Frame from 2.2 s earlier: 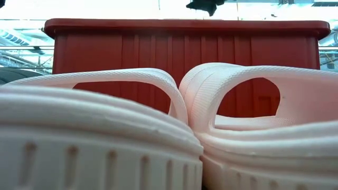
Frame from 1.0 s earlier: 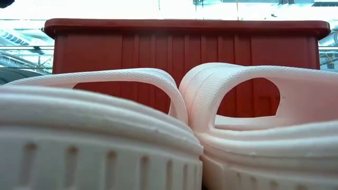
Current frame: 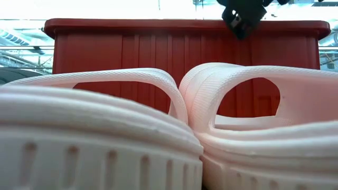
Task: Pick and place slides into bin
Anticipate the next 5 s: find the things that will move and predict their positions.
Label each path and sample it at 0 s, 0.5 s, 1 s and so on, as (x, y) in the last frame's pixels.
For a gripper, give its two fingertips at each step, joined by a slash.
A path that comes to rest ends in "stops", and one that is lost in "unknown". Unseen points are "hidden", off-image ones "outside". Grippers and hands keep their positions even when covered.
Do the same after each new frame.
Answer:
pink slide sandal: (267, 135) (267, 135) (268, 134) (269, 134) (274, 131) (275, 125) (275, 117) (273, 102) (267, 82) hidden hidden
right gripper: (253, 4)/(240, 32) (289, 18)/(246, 53) (289, 34)/(247, 70) (289, 49)/(247, 88) (283, 59)/(264, 76) (283, 57)/(275, 63) (283, 50)/(275, 56) (281, 28)/(275, 35) outside outside outside

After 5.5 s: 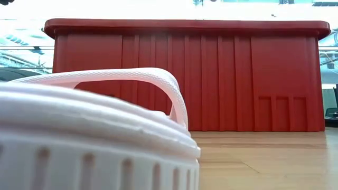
left gripper: outside (33, 2)/(89, 2) (42, 10)/(94, 9) (45, 13)/(96, 12) (45, 14)/(97, 13) (45, 14)/(97, 13) (45, 14)/(97, 14) (45, 14)/(97, 14) (45, 15)/(98, 15) (45, 14)/(98, 12) (46, 12)/(98, 5)
right gripper: outside (208, 11)/(213, 17) (200, 30)/(205, 35) (198, 54)/(203, 58) (197, 67)/(203, 72) (196, 71)/(203, 76) (194, 71)/(205, 79) (192, 60)/(205, 69) (191, 44)/(204, 52) (188, 27)/(202, 36) (183, 9)/(197, 19)

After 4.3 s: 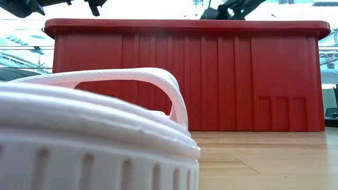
left gripper: (44, 15)/(98, 15) (45, 13)/(98, 8) (46, 12)/(98, 4) outside outside outside outside outside outside outside outside
right gripper: (190, 34)/(203, 42) (185, 17)/(199, 26) (182, 6)/(196, 16) outside (220, 1)/(214, 17) (187, 1)/(195, 19) (169, 18)/(169, 42) (168, 34)/(158, 60) (165, 39)/(156, 64) (150, 52)/(144, 76) (132, 66)/(128, 92)

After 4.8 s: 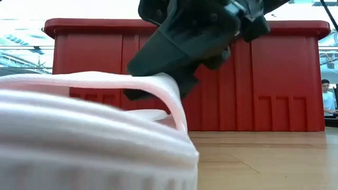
pink slide sandal: (92, 136) (101, 136) (103, 133) (114, 108) (142, 22) hidden hidden hidden hidden hidden hidden
right gripper: (129, 70)/(126, 94) (138, 60)/(131, 90) (135, 67)/(137, 80) (138, 62)/(143, 71) outside outside outside (205, 18)/(210, 23) (202, 30)/(207, 34) (201, 46)/(206, 51) (203, 60)/(208, 65)

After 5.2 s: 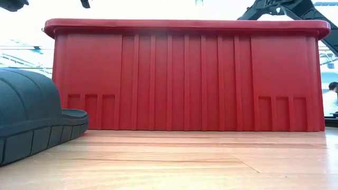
right gripper: (202, 63)/(208, 68) (198, 64)/(207, 70) (193, 62)/(205, 70) (187, 47)/(201, 55) (183, 29)/(197, 35) (178, 9)/(187, 16) outside outside outside outside outside

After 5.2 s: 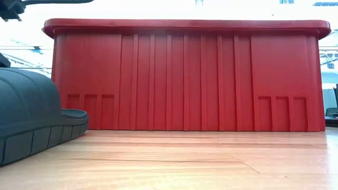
black slide sandal: hidden hidden hidden (5, 74) (5, 53) hidden hidden (137, 3) hidden hidden hidden
left gripper: outside outside outside outside outside outside outside outside (140, 50)/(148, 50) (140, 61)/(148, 61) (140, 71)/(148, 71)
right gripper: outside outside outside outside outside outside outside outside (196, 1)/(203, 1) (197, 5)/(203, 6) (197, 9)/(203, 11)

